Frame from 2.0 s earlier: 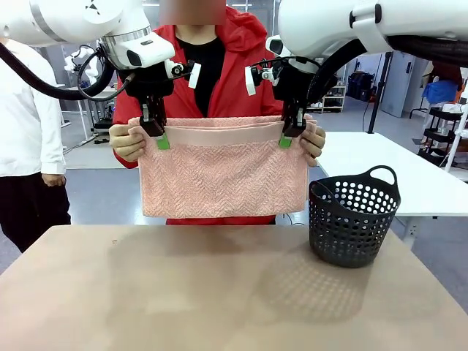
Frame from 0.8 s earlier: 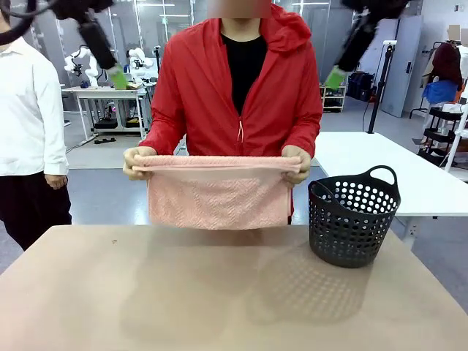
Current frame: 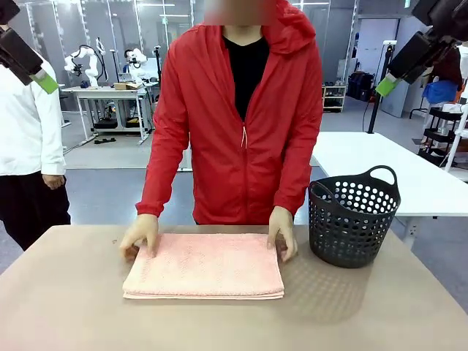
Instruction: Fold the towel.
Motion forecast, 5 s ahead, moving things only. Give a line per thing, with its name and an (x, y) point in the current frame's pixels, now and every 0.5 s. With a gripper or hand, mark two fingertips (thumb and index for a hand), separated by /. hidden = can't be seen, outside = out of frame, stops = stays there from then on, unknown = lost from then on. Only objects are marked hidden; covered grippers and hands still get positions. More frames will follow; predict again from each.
pink towel: (205, 266) (209, 266) (237, 264) (247, 263) (238, 288) (233, 303) stops
black perforated basket: (352, 219) (352, 219) (352, 219) (352, 219) (352, 219) (352, 219) (352, 219) (352, 218) (341, 151) (353, 137) (366, 140)
hand on the left: (152, 254)/(126, 255) (172, 234)/(155, 236) (245, 228)/(236, 235) (256, 213)/(254, 222) (193, 201)/(190, 206) (181, 219)/(175, 225) (178, 225)/(171, 233) (187, 226)/(180, 234) (215, 225)/(209, 233) (252, 214)/(254, 218) (280, 204)/(287, 206)
hand on the right: (270, 247)/(284, 260) (267, 246)/(278, 252) (270, 239)/(277, 248) (257, 229)/(275, 242) (251, 254)/(271, 262) (260, 256)/(270, 268) (290, 223)/(298, 228) (316, 188)/(309, 199) (317, 126)/(313, 137) (331, 117)/(329, 128) (345, 123)/(342, 133)
robot's left gripper: (51, 90)/(30, 80) (48, 89)/(28, 80) (48, 89)/(28, 80) (48, 89)/(28, 80) (48, 89)/(28, 80) (48, 89)/(28, 80) (48, 89)/(28, 80) (48, 89)/(28, 80) (60, 108)/(39, 102) (108, 192)/(88, 195) (160, 249)/(139, 259)

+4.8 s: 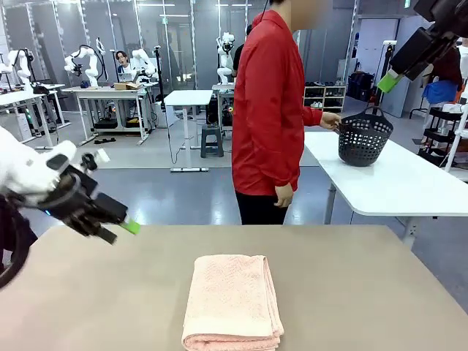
pink towel: (232, 305) (232, 305) (232, 305) (232, 305) (233, 305) (232, 302) (202, 297) (141, 292) (100, 290) (64, 289) (42, 289)
hand on the left: (276, 205)/(282, 207) (287, 203)/(295, 204) (290, 207)/(298, 208) (294, 211)/(302, 212) (306, 218)/(316, 219) (307, 214)/(316, 214) (310, 200)/(318, 201) (307, 201)/(316, 202) stops
robot's left gripper: (139, 233)/(118, 240) (186, 264)/(165, 277) (200, 284)/(178, 298) (210, 288)/(191, 305) (219, 295)/(203, 310) (216, 299)/(210, 305) (198, 289)/(195, 292) (134, 277)/(132, 280) (44, 277)/(42, 279) (21, 273)/(14, 279) (13, 268)/outside

